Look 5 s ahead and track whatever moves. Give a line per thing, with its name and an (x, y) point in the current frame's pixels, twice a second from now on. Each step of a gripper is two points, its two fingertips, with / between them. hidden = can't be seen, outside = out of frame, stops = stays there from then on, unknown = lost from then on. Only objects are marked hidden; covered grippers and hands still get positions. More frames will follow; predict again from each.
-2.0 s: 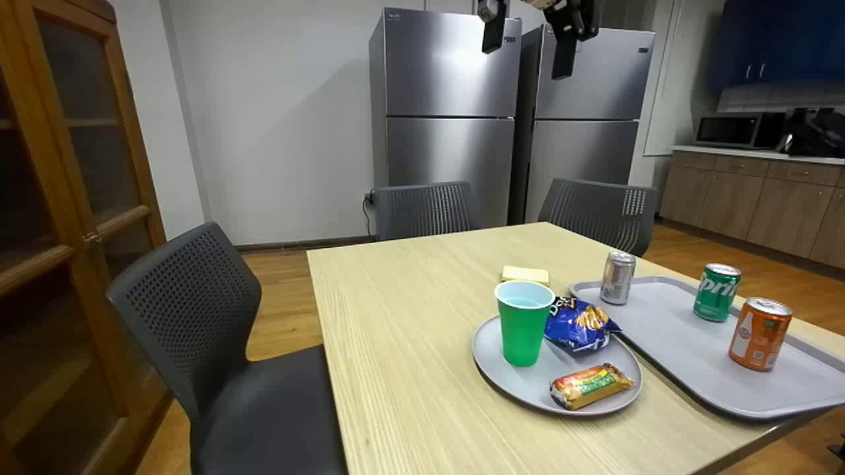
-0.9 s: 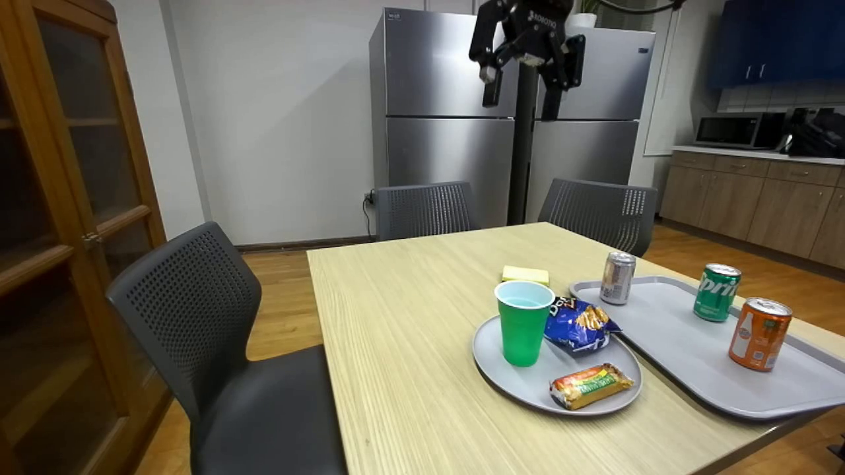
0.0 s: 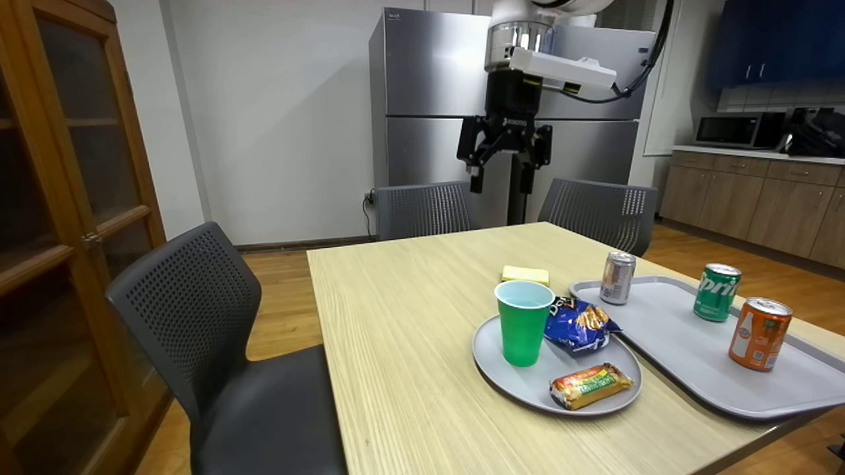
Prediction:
green plastic cup: (524, 323) (524, 323) (524, 323) (524, 323) (524, 323) (524, 323) (524, 323) (523, 321) (522, 319) (499, 305) (469, 288)
gripper: (523, 193)/(479, 193) (531, 209)/(484, 214) (524, 241)/(477, 248) (513, 264)/(468, 273) (512, 286)/(468, 300) (514, 299)/(471, 315) (512, 309)/(482, 321) (505, 316)/(500, 318) (505, 312)/(503, 313) (488, 279)/(486, 280) (456, 258)/(454, 259)

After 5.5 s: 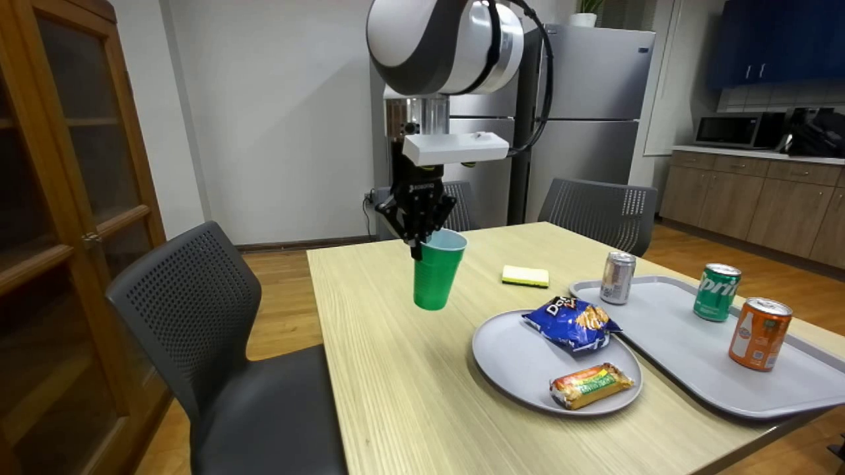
green plastic cup: (437, 269) (418, 282) (428, 300) (436, 309) (435, 314) stops
gripper: (419, 258)/(417, 259) (398, 273)/(396, 273) (407, 290)/(405, 291) (417, 301)/(415, 302) (421, 306)/(419, 307) (430, 299)/(408, 310) (431, 266)/(388, 282) (439, 217)/(398, 225) (479, 207)/(444, 211) (532, 223)/(503, 228) (532, 225)/(504, 230)

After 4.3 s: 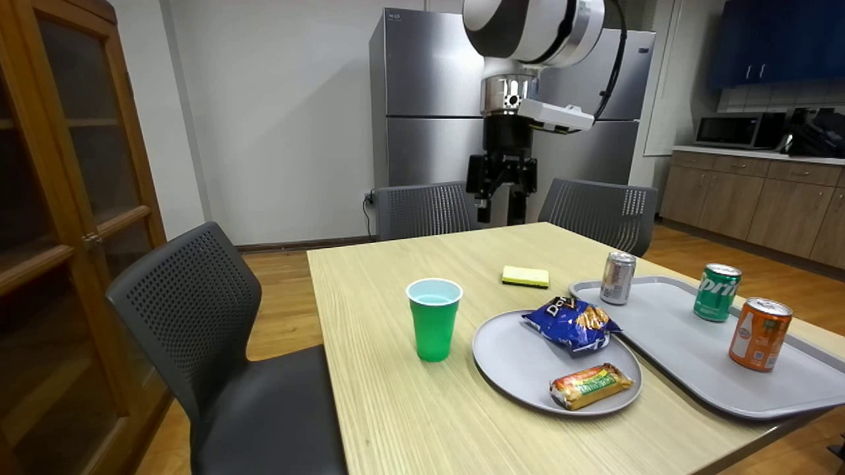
blue Doritos bag: (573, 325) (573, 325) (573, 325) (573, 325) (573, 325) (573, 325) (573, 325) (573, 325) (570, 326) (566, 325) (557, 313)
gripper: (516, 218)/(486, 223) (532, 225)/(504, 230) (532, 225)/(503, 230) (534, 246)/(506, 254) (553, 259)/(526, 269) (569, 280)/(546, 295) (577, 299)/(555, 316) (577, 304)/(556, 320) (571, 314)/(563, 320) (567, 317)/(566, 317) (559, 306)/(559, 306)

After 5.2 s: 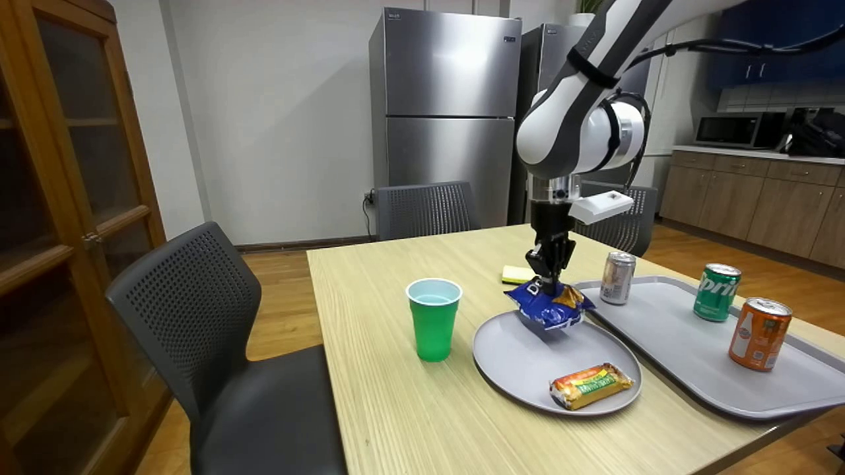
blue Doritos bag: (551, 303) (522, 280) (508, 278) (495, 278) (489, 281) (490, 286) (491, 291) stops
gripper: (550, 293)/(550, 293) (522, 271)/(522, 271) (501, 264)/(500, 264) (489, 267)/(489, 267) (486, 272)/(486, 272) (488, 277)/(484, 278) (497, 266)/(472, 270) (506, 251)/(471, 257) (524, 256)/(490, 265) (549, 257)/(517, 267) (563, 256)/(529, 266)

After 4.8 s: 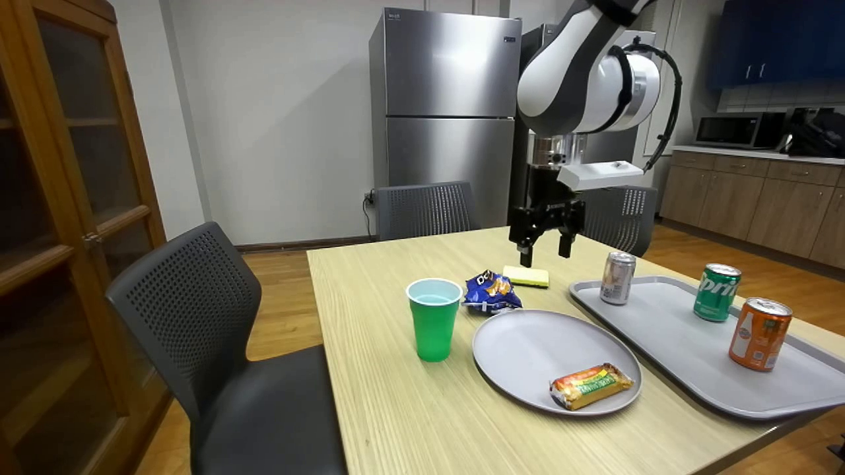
gripper: (561, 256)/(528, 266) (563, 257)/(530, 267) (566, 269)/(526, 278) (575, 300)/(523, 301) (588, 330)/(531, 325) (588, 331)/(531, 325) (598, 347)/(538, 338) (616, 370)/(551, 358) (617, 376)/(552, 360) (618, 386)/(554, 367) (619, 394)/(556, 375)

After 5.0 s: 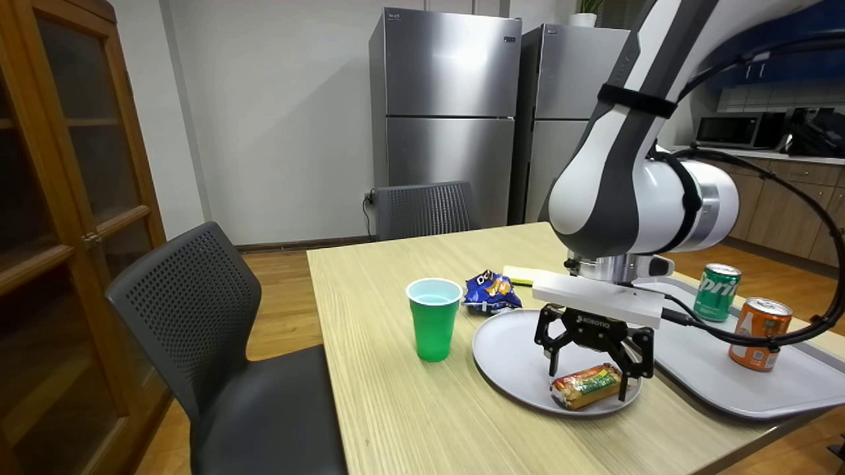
orange wrapped snack bar: (590, 385) (584, 381) (574, 369) (553, 362) (527, 387) (500, 413) (509, 427) (515, 435) (506, 431) stops
gripper: (619, 394)/(556, 375) (601, 396)/(568, 385) (590, 387)/(562, 378) (570, 368)/(542, 359) (535, 384)/(504, 378) (514, 418)/(482, 420) (523, 445)/(493, 453) (527, 435)/(500, 443) (516, 431)/(490, 438) (518, 424)/(476, 434) (529, 406)/(469, 419)

